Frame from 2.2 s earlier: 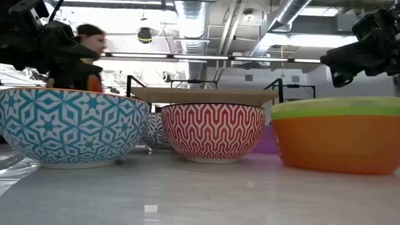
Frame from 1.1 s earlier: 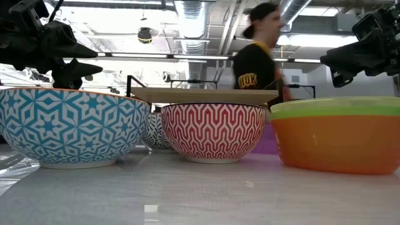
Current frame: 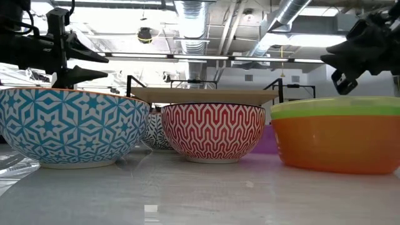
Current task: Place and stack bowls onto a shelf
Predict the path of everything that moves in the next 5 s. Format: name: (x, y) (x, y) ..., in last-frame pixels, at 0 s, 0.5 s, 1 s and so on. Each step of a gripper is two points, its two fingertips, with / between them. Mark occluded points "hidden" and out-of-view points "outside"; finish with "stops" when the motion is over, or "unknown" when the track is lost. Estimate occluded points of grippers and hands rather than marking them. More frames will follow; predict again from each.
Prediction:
black and white patterned bowl: (173, 132) (173, 132) (173, 132) (173, 132) (173, 132) (173, 132) (174, 132) (176, 131) (177, 131) (188, 129) (188, 96)
robot's left gripper: (107, 73)/(107, 62) (103, 2)/outside outside outside (115, 2)/outside (114, 5)/outside stops
robot's right gripper: (326, 51)/(320, 60) (321, 8)/(317, 19) (273, 9)/(274, 18) (215, 55)/(223, 70) (184, 105)/(195, 111) (188, 121)/(198, 124) (189, 122)/(195, 124) (186, 120)/(194, 123) (189, 144)/(196, 145) (189, 134)/(190, 134) (189, 112)/(190, 113)

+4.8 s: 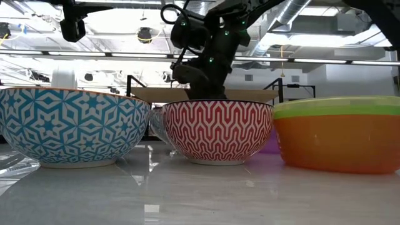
black and white patterned bowl: (186, 127) (191, 49) (212, 60) (232, 72) (244, 80) (242, 82) stops
robot's left gripper: (114, 6)/outside (114, 8)/outside (114, 10)/outside (115, 13)/outside (115, 14)/(115, 0) (115, 14)/(115, 0) (115, 14)/(115, 0) (115, 14)/(115, 0) (115, 14)/(115, 1) (114, 18)/(114, 5) (112, 25)/(112, 12)
robot's right gripper: (191, 126)/(192, 127) (196, 69)/(197, 71) (233, 67)/(234, 68) (251, 82)/(252, 83) (252, 92)/(253, 93) (250, 92)/(253, 94) (243, 79)/(247, 82) (242, 63)/(248, 67) (266, 61)/(273, 65) (254, 63)/(255, 72) (228, 84)/(229, 93)

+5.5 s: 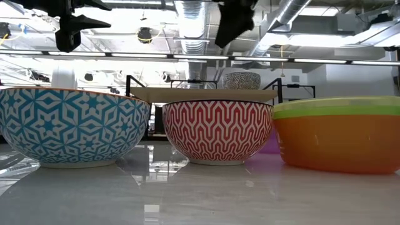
black and white patterned bowl: (241, 83) (241, 83) (241, 83) (241, 83) (242, 83) (226, 71) (198, 47) (194, 62) (189, 74) (187, 78) (186, 80)
robot's right gripper: (218, 46)/(221, 49) (232, 65)/(234, 66) (234, 72)/(236, 73) (232, 76)/(234, 77) (233, 85)/(233, 84) (220, 71)/(220, 71) (187, 46)/(188, 46) (191, 57)/(191, 57) (185, 73)/(185, 73) (186, 77)/(185, 77) (186, 77)/(185, 77)

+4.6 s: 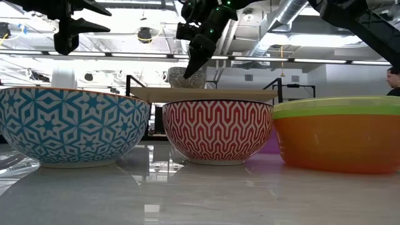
dark blue striped bowl: hidden hidden hidden hidden hidden hidden hidden hidden hidden (163, 60) (175, 51)
robot's left gripper: (111, 29)/(112, 17) (111, 30)/(112, 17) (111, 29)/(112, 17) (111, 31)/(112, 20) (109, 37)/(111, 26) (109, 40)/(111, 30) (109, 40)/(111, 30) (108, 42)/(111, 32) (108, 43)/(110, 33) stops
robot's right gripper: (186, 78)/(186, 78) (185, 77)/(185, 77) (179, 53)/(181, 54) (137, 24)/(143, 33) (121, 98)/(129, 102) (123, 108)/(131, 111) (124, 122)/(131, 124) (132, 125)/(133, 125) (156, 112)/(157, 112) (177, 53)/(177, 53) (194, 31)/(195, 32)

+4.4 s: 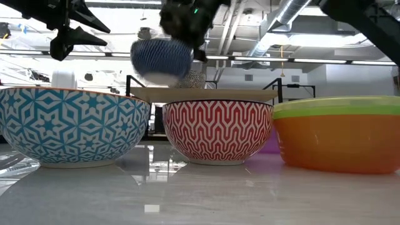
dark blue striped bowl: (161, 61) (172, 53) (183, 44) (191, 62) (190, 68) (189, 73) stops
robot's left gripper: (108, 43)/(110, 33) (107, 45)/(109, 35) (106, 46)/(109, 37) (106, 47)/(109, 38) (105, 49)/(109, 40) stops
robot's right gripper: (172, 65)/(172, 66) (193, 29)/(194, 30) (197, 48)/(198, 49) (198, 69)/(198, 70) (199, 73)/(199, 74) (195, 68)/(198, 71) (185, 57)/(187, 60) (181, 60)/(184, 62) stops

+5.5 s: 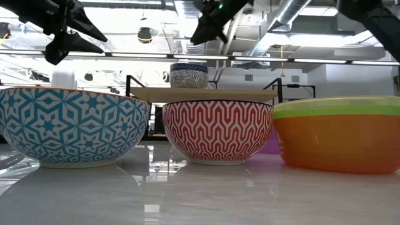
red and white patterned bowl: (218, 131) (218, 131) (218, 131) (218, 131) (215, 131) (209, 132) (209, 132) (216, 123) (241, 121) (220, 51) (207, 9)
stack of orange, green and yellow plastic bowls: (342, 134) (342, 134) (342, 134) (342, 134) (342, 134) (342, 134) (342, 134) (342, 134) (366, 135) stops
robot's left gripper: (104, 51)/(107, 42) (105, 49)/(108, 38) (107, 42)/(109, 25) (104, 44)/(103, 27) (102, 45)/(102, 27) (101, 46)/(101, 29) (98, 53)/(99, 37) (99, 55)/(101, 40) (99, 59)/(104, 45) (96, 64)/(104, 52) (96, 64)/(104, 52)
robot's right gripper: (192, 40)/(194, 43) outside outside (229, 53)/(231, 63) (215, 130)/(215, 134) (206, 83)/(208, 90) (199, 104)/(200, 109) (226, 147)/(224, 148) (229, 117)/(229, 117) (216, 39)/(216, 40) (205, 34)/(205, 35)

